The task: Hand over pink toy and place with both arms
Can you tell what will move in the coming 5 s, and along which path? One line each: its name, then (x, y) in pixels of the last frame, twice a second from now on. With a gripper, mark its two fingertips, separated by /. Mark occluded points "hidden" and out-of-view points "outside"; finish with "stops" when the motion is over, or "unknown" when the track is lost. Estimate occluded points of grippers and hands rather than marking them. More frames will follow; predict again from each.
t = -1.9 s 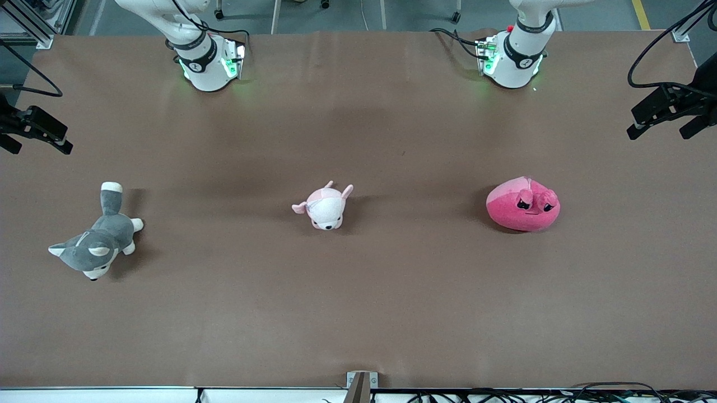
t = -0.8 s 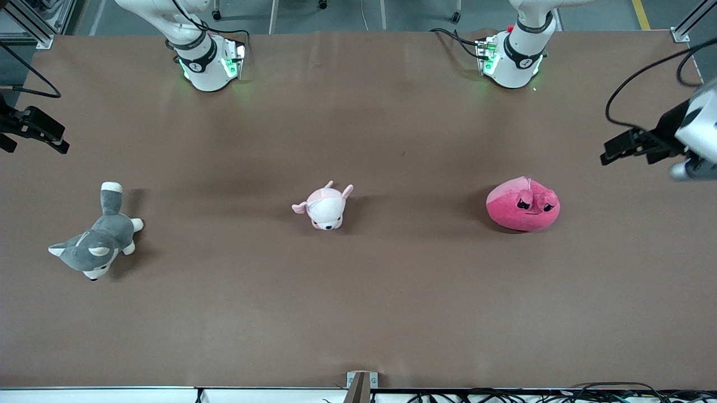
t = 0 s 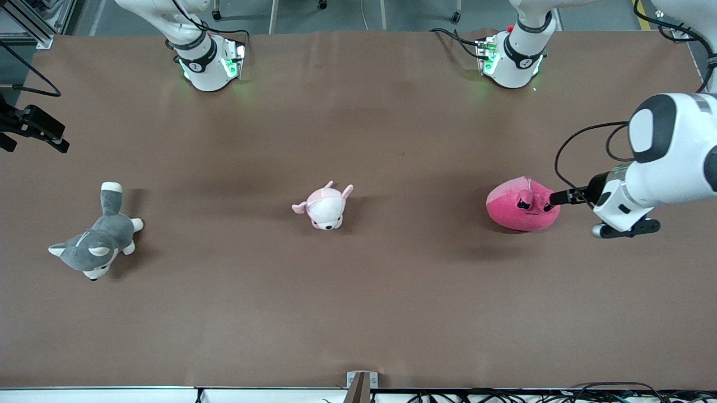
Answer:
round bright pink plush toy: (523, 205) (523, 205) (522, 205) (522, 203) (519, 191) (440, 155) (367, 141) (339, 141) stops
robot's left gripper: (553, 201)/(586, 197) (540, 204)/(571, 200) (541, 205)/(553, 202) (543, 201)/(546, 201) (542, 181)/(545, 180) (450, 140)/(454, 138) (370, 121)/(373, 119) (340, 121)/(343, 119) stops
robot's right gripper: (15, 147)/(65, 149) (28, 146)/(77, 146) (39, 147)/(82, 146) (83, 153)/(116, 147) (164, 159)/(182, 153) (198, 146)/(216, 139) (233, 140)/(252, 131) (264, 137)/(284, 126) (278, 135)/(300, 123) (290, 133)/(313, 121) (293, 136)/(315, 125)

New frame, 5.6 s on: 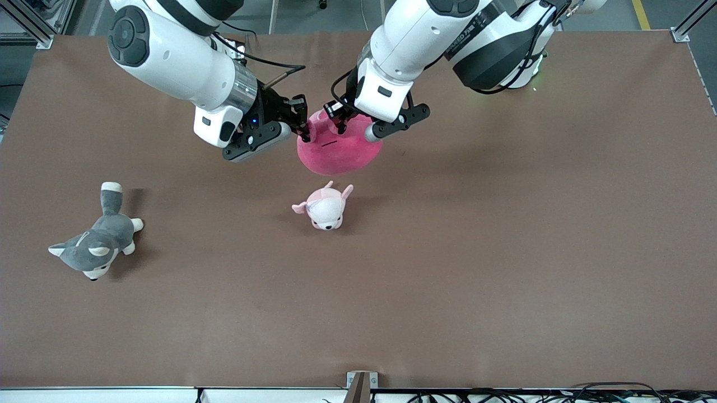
round bright pink plush toy: (339, 141) (321, 148) (253, 171) (184, 206) (182, 223) (197, 225) (213, 226) (212, 227) (212, 227) (210, 228) (207, 230)
robot's left gripper: (336, 123)/(339, 122) (330, 125)/(347, 119) (350, 126)/(385, 113) (457, 146)/(497, 137) (555, 149)/(597, 143) (615, 161)/(657, 160) (641, 155)/(686, 155) (637, 156)/(682, 156) (633, 157)/(679, 157) (640, 154)/(686, 154) (647, 149)/(694, 148)
robot's right gripper: (304, 131)/(308, 130) (298, 128)/(301, 127) (225, 160)/(228, 159) (174, 202)/(176, 201) (169, 217)/(171, 216) (175, 218)/(177, 217) (181, 220)/(183, 220) (184, 221)/(185, 220) (188, 222)/(189, 221) (157, 235)/(169, 230) (79, 196)/(109, 195)

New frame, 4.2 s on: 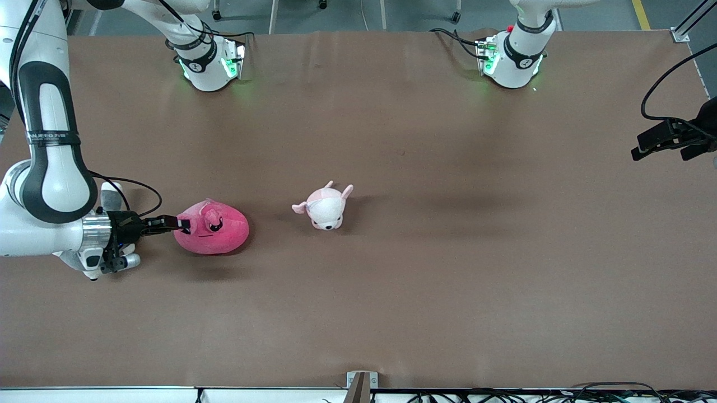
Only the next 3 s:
robot's left gripper: (635, 156)/(681, 156) (643, 153)/(689, 152) (649, 146)/(697, 145) (649, 137)/(696, 137) (643, 139)/(690, 137) (637, 139)/(685, 138) (637, 139)/(685, 138)
robot's right gripper: (186, 224)/(188, 224) (132, 229)/(150, 224) (51, 185)/(87, 185) (1, 181)/(48, 184) outside/(44, 177) (9, 168)/(57, 171) (14, 160)/(61, 162)

